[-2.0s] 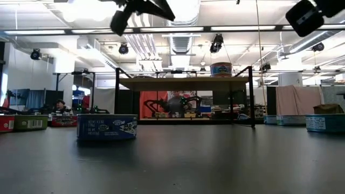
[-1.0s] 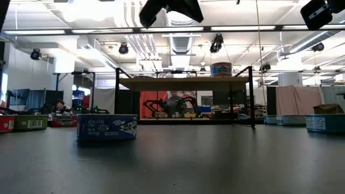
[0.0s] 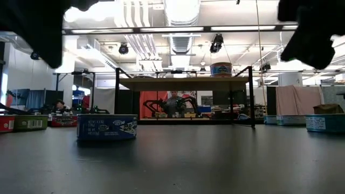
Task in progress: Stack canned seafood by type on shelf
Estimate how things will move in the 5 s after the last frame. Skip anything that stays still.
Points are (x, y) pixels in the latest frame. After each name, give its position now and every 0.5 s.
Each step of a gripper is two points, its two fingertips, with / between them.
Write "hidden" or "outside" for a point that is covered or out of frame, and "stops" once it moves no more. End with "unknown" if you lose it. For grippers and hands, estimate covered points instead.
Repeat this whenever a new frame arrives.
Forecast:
dark blue tuna can: (107, 127) (106, 127) (105, 126) (105, 126) (108, 126) (116, 126) (129, 126) (131, 126) (116, 127) (108, 127) (106, 127)
left gripper: (54, 68)/(59, 66) (79, 115)/(85, 112) (84, 117)/(89, 115) (81, 119)/(85, 117) (87, 121)/(91, 118) (108, 117)/(112, 113) (107, 102)/(111, 99) (80, 114)/(84, 112) (62, 137)/(67, 134) (78, 137)/(82, 135) (75, 123)/(79, 120)
right gripper: (281, 59)/(285, 60) (250, 41)/(253, 44) (227, 24)/(230, 27) (207, 30)/(211, 33) (204, 50)/(207, 55) (206, 54)/(207, 58) (197, 75)/(195, 72) (177, 117)/(174, 113) (125, 134)/(123, 129) (98, 138)/(104, 133) (90, 137)/(103, 133)

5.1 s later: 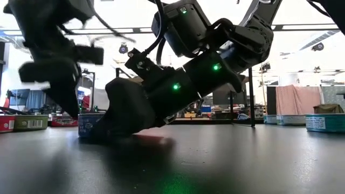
dark blue tuna can: (106, 127) (99, 126) (94, 125) (101, 125) (117, 110) (133, 87) (149, 65) (152, 56) (148, 57) (147, 60) (144, 62)
left gripper: (75, 120)/(78, 117) (86, 121)/(89, 119) (98, 121)/(102, 118) (90, 96)/(93, 93) (96, 45)/(98, 42) (113, 42)/(115, 39) (130, 39)/(133, 36) (140, 43)/(143, 41) (146, 54)/(148, 52) (140, 57)/(143, 55) (138, 58)/(142, 57)
right gripper: (88, 137)/(102, 133) (83, 138)/(101, 132) (78, 140)/(101, 132) (86, 138)/(107, 132) (106, 121)/(119, 122) (125, 93)/(137, 96) (143, 65)/(156, 71) (149, 51)/(161, 62) (144, 47)/(157, 63) (143, 48)/(157, 66) (140, 52)/(154, 68)

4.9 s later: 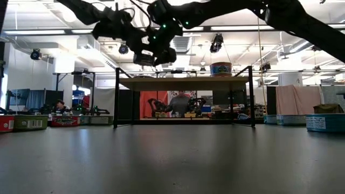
dark blue tuna can: (144, 60) (143, 72) (145, 72) stops
left gripper: (139, 56)/(142, 54) (138, 68)/(141, 67) (140, 69)/(143, 67) (141, 69)/(144, 67) (143, 69)/(146, 67) (144, 69)/(147, 67) stops
right gripper: (140, 50)/(154, 66) (141, 60)/(154, 77) (142, 61)/(155, 77) (143, 61)/(156, 77) (144, 60)/(156, 76) (144, 61)/(156, 76) (144, 62)/(157, 77) (144, 63)/(157, 77) (144, 63)/(157, 77) (144, 63)/(158, 77) (145, 65)/(160, 75)

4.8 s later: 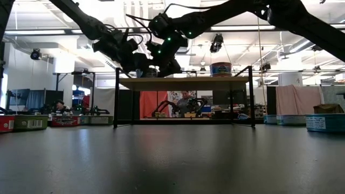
teal seafood can: (332, 123) (332, 123) (332, 123) (332, 123) (332, 123) (321, 124) (302, 124) (286, 125) (282, 125) (260, 126) (238, 127)
left gripper: (146, 72)/(148, 71) (141, 71)/(144, 68) (137, 54)/(140, 52) (134, 38)/(136, 36) outside outside outside outside outside outside outside
right gripper: (144, 64)/(158, 77) (146, 66)/(162, 71) (152, 50)/(168, 55) (170, 37)/(187, 43) (237, 54)/(254, 56) (252, 69)/(275, 71) (234, 84)/(265, 87) (230, 100)/(267, 101) (278, 122)/(319, 109) (292, 123)/(330, 121) (254, 93)/(274, 98)

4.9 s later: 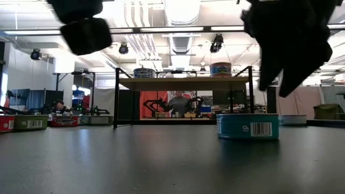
teal seafood can: (248, 127) (196, 128) (173, 129) (169, 130) (165, 131) (164, 131) (168, 129) (173, 126) (175, 110) (176, 94) (168, 30)
left gripper: outside (69, 56)/(77, 52) (73, 74)/(80, 70) (78, 106)/(86, 101) (84, 137)/(92, 132) (104, 147)/(111, 143) (129, 144)/(135, 141) (133, 140)/(140, 137) (131, 118)/(136, 115) (129, 95)/(133, 93) (136, 21)/(140, 19)
right gripper: (261, 91)/(282, 97) (226, 102)/(238, 101) (207, 115)/(215, 109) (199, 129)/(206, 121) (191, 143)/(197, 133) (180, 145)/(188, 136) (170, 139)/(183, 134) (174, 136)/(188, 130) (174, 116)/(196, 112) (175, 95)/(205, 93) (161, 29)/(185, 35)

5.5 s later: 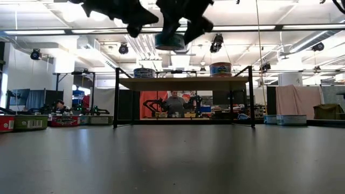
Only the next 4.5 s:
teal seafood can: (170, 42) (173, 50) (177, 61) (176, 74) (176, 73) (176, 73) (162, 74) (158, 74) (158, 74) (163, 75)
left gripper: (156, 22)/(158, 19) (161, 42)/(164, 40) (164, 59)/(168, 57) (169, 69)/(172, 67) (169, 47)/(172, 45) outside outside outside outside outside
right gripper: (163, 41)/(184, 45) (167, 50)/(186, 52) (172, 61)/(190, 63) (172, 72)/(190, 74) (183, 72)/(200, 71) (184, 71)/(202, 74) (160, 69)/(180, 77) (155, 62)/(169, 67) (155, 66)/(163, 68) (159, 70)/(163, 70)

